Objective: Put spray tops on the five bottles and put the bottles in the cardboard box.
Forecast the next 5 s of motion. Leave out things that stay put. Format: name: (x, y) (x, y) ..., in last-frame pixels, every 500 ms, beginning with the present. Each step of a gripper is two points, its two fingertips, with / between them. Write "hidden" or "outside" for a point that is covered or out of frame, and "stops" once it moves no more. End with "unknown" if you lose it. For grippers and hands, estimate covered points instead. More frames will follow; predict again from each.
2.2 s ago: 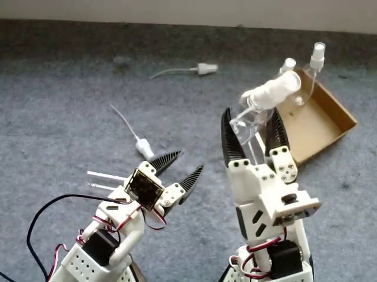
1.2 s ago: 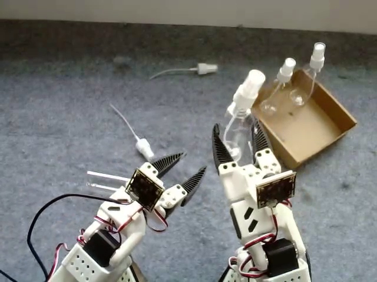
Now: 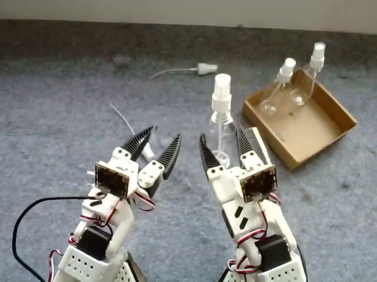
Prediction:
clear plastic bottle: (221, 140) (204, 151) (196, 155) (196, 155) (195, 156) stops
white spray top with tube: (221, 102) (199, 115) (186, 121) (187, 121) (186, 122) (185, 124) (184, 125) (187, 125) (189, 126) stops
left gripper: (154, 125)/(180, 133) (148, 110)/(158, 112) (160, 114)/(170, 116) (181, 126)/(191, 130) (169, 107)/(179, 111) (157, 89)/(167, 92) (150, 75)/(160, 78) (159, 81)/(173, 87) (169, 87)/(186, 95) (168, 92)/(190, 104) (169, 103)/(194, 116)
right gripper: (203, 133)/(237, 123) (186, 148)/(214, 136) (177, 154)/(204, 139) (177, 154)/(204, 139) (177, 155)/(204, 140) stops

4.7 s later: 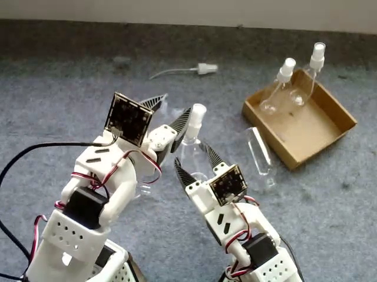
clear plastic bottle: (195, 159) (195, 159) (194, 159) (194, 160) (194, 160) (194, 160) (194, 159) (194, 159) (195, 156) (203, 146) (213, 136)
white spray top with tube: (193, 127) (189, 127) (187, 125) (186, 124) (186, 125) (186, 125) (187, 125) (187, 125) (188, 123) (201, 114) (216, 105)
left gripper: (166, 94)/(191, 107) (171, 109)/(196, 121) (177, 116)/(194, 124) (181, 116)/(190, 120) (181, 117)/(190, 121) (182, 117)/(190, 121) (186, 118)/(194, 124) (189, 125)/(197, 131) (181, 145)/(189, 152) (173, 164)/(180, 170) (176, 168)/(185, 173)
right gripper: (176, 157)/(203, 142) (176, 157)/(202, 142) (176, 157)/(202, 142) (176, 157)/(202, 142) (176, 157)/(202, 142) (176, 157)/(202, 142) (176, 157)/(202, 142) (176, 157)/(202, 142) (176, 154)/(204, 139) (185, 140)/(216, 129) (195, 127)/(229, 116)

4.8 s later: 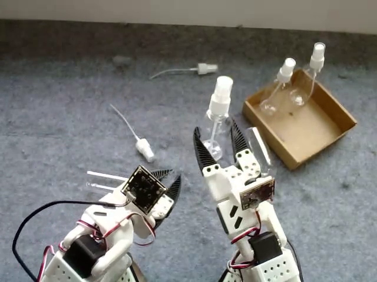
clear plastic bottle: (214, 136) (211, 137) (208, 138) (206, 138) (206, 138) (203, 139) (199, 140) stops
white spray top with tube: (219, 104) (212, 107) (206, 110) (201, 112) (201, 113) (203, 112) (204, 112) (205, 111) (209, 111) (213, 110) (210, 111)
left gripper: (173, 170)/(181, 174) (180, 164)/(191, 171) (187, 158)/(201, 167) (187, 150)/(202, 159) (177, 136)/(192, 143) (180, 143)/(195, 152) (186, 156)/(202, 167) (192, 168)/(209, 182) (182, 156)/(200, 167) (172, 145)/(190, 155) (176, 151)/(195, 162)
right gripper: (197, 126)/(232, 117) (193, 128)/(226, 116) (189, 130)/(221, 115) (186, 132)/(217, 114) (186, 132)/(217, 114) (184, 133)/(216, 117) (182, 134)/(216, 121) (179, 135)/(215, 125) (180, 134)/(217, 126) stops

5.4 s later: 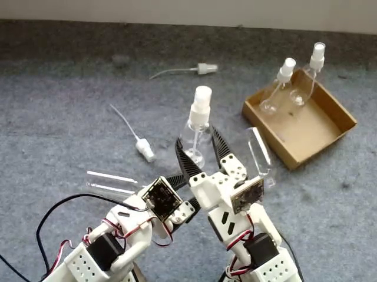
clear plastic bottle: (195, 145) (196, 144) (201, 139) (203, 137) (241, 130) (279, 134) (307, 132) (325, 122) (333, 113) (335, 104) (340, 98)
white spray top with tube: (199, 113) (198, 116) (214, 124) (217, 140) (251, 129) (291, 128) (322, 124) (340, 109) (347, 99) (348, 89) (355, 80)
left gripper: (196, 173)/(213, 188) (193, 165)/(212, 179) (190, 155)/(213, 167) (182, 142)/(201, 154) (173, 141)/(190, 150) (166, 139)/(183, 147) stops
right gripper: (178, 138)/(211, 125) (179, 137)/(211, 123) (184, 133)/(220, 122) (184, 133)/(213, 118) (223, 123)/(253, 115) (266, 122)/(301, 123) (296, 121)/(330, 126) (312, 115)/(342, 121) (321, 109)/(349, 115) (323, 101)/(349, 107) (328, 91)/(353, 100)

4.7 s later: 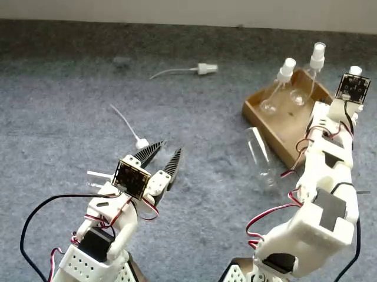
clear plastic bottle: (336, 100) (343, 96) (336, 100) (330, 105) (330, 105) (329, 104) (328, 103) (326, 104) (325, 106) stops
white spray top with tube: (348, 85) (359, 77) (353, 82) (346, 86) (348, 85) (347, 84) (345, 84) (343, 84) stops
right gripper: (325, 98)/(350, 105) (330, 86)/(355, 97) (325, 91)/(349, 102) (319, 96)/(343, 107) (320, 96)/(343, 107) (319, 95)/(342, 106) (317, 95)/(341, 106) (316, 95)/(339, 106) (315, 95)/(338, 106) (315, 96)/(343, 106) (314, 98)/(349, 107)

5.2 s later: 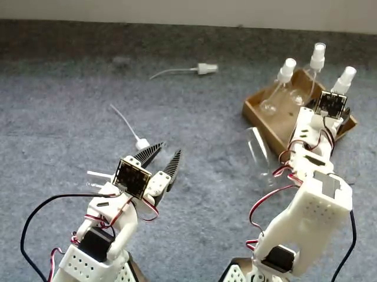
left gripper: (164, 142)/(181, 149) (164, 142)/(181, 149) (164, 142)/(181, 149) (164, 142)/(181, 149) (161, 141)/(179, 148) (143, 135)/(161, 140) (115, 130)/(134, 131) (114, 130)/(124, 130) stops
right gripper: (314, 98)/(350, 107) (314, 98)/(350, 107) (323, 88)/(358, 97) (339, 64)/(376, 76) (347, 55)/(376, 67) (326, 69)/(364, 76) (257, 112)/(299, 110) (249, 127)/(284, 122) (250, 144)/(282, 140) (272, 155)/(303, 156) (259, 180)/(290, 176)

